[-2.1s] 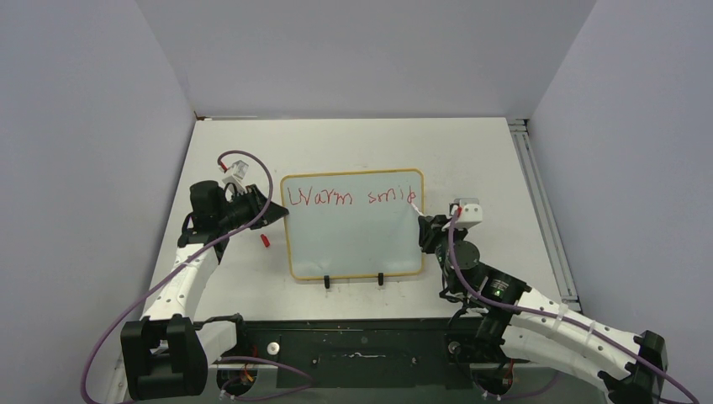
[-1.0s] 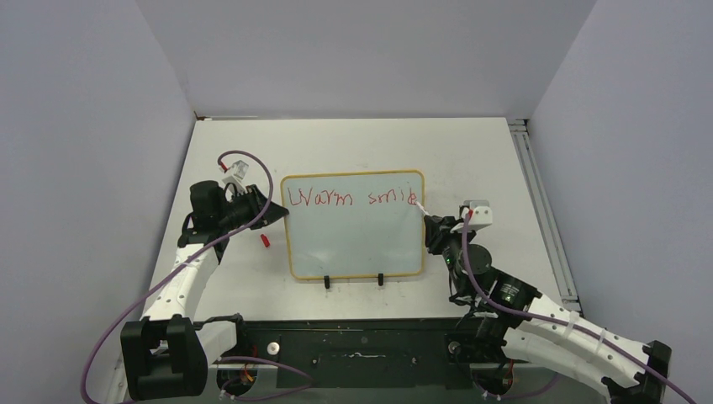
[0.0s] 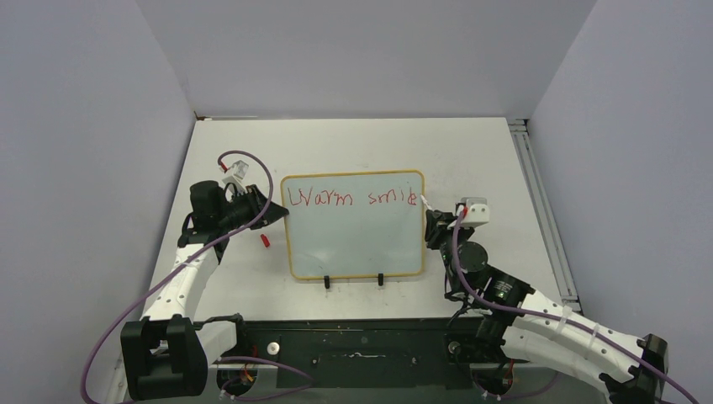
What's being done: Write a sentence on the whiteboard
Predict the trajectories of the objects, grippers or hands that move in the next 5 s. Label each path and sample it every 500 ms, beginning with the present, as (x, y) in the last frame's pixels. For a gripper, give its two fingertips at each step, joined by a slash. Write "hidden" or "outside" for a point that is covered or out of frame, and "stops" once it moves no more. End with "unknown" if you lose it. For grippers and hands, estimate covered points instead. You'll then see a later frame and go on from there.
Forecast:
white marker with red tip: (427, 205) (426, 207) (426, 208) (426, 211) (426, 213) (423, 214) (417, 215) (374, 224) (328, 225) (313, 225) (311, 226)
robot's right gripper: (430, 210)/(435, 210) (427, 211)/(432, 210) (428, 213)/(434, 213) (430, 217)/(435, 217) (429, 218)/(434, 218) (426, 219)/(431, 219) (424, 221)/(429, 220) (379, 228)/(384, 227) (332, 228)/(336, 226) (318, 229)/(322, 227) (316, 229)/(320, 227)

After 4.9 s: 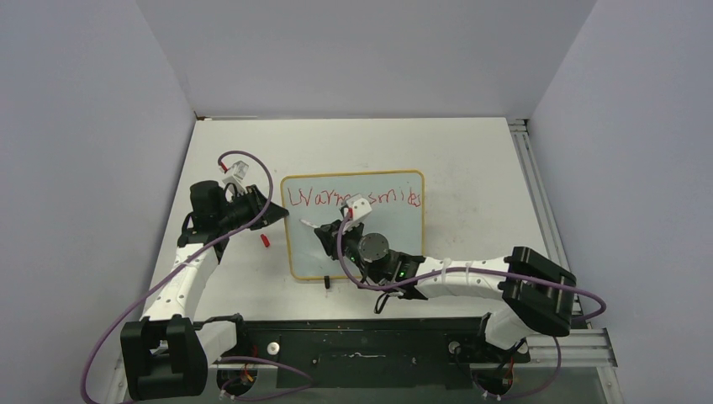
white marker with red tip: (311, 225) (311, 234) (311, 241) (311, 243) (313, 239) (317, 242) (319, 246) (321, 243) stops
robot's right gripper: (317, 229)/(321, 226) (316, 231)/(320, 229) (317, 246)/(321, 243) (318, 244)/(322, 242) (320, 240)/(324, 237) (324, 244)/(328, 242) (325, 248)/(329, 245) (327, 244)/(332, 242) stops

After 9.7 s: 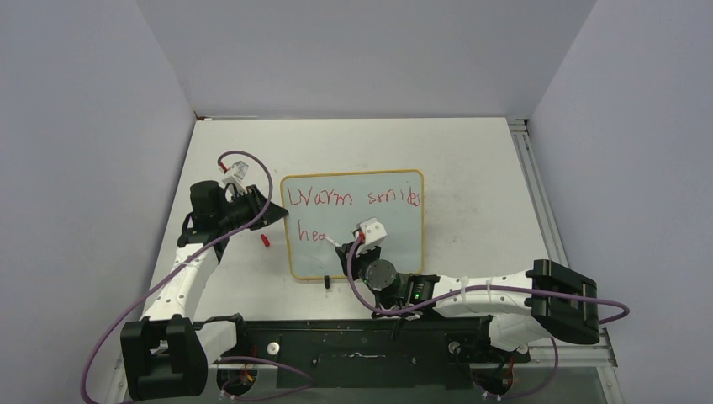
white marker with red tip: (333, 242) (333, 242) (335, 245) (339, 240) (339, 230) (339, 232) (339, 247) (343, 240) (349, 233) (352, 229) (357, 230)
robot's right gripper: (339, 246)/(343, 244) (339, 247)/(344, 245) (341, 250)/(346, 248) (343, 243)/(348, 241) (345, 234)/(349, 232) (344, 236)/(349, 234) (345, 251)/(349, 249) (347, 249)/(351, 247) (353, 236)/(357, 234) (358, 232)/(363, 230) (364, 233)/(369, 231)

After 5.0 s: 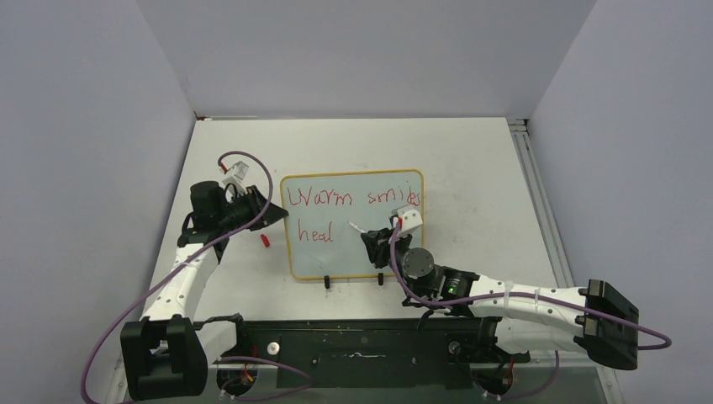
white marker with red tip: (358, 230) (360, 232) (361, 240) (361, 245) (362, 242) (367, 242) (367, 244) (368, 244) (369, 244) (369, 242) (370, 238)
robot's right gripper: (364, 233)/(369, 231) (367, 235)/(371, 234) (368, 245)/(372, 244) (368, 248)/(372, 247) (369, 245)/(373, 243) (373, 244)/(377, 243) (372, 249)/(376, 247) (373, 249)/(378, 248) (374, 248)/(379, 247) (377, 248)/(381, 246) (378, 243)/(382, 241)

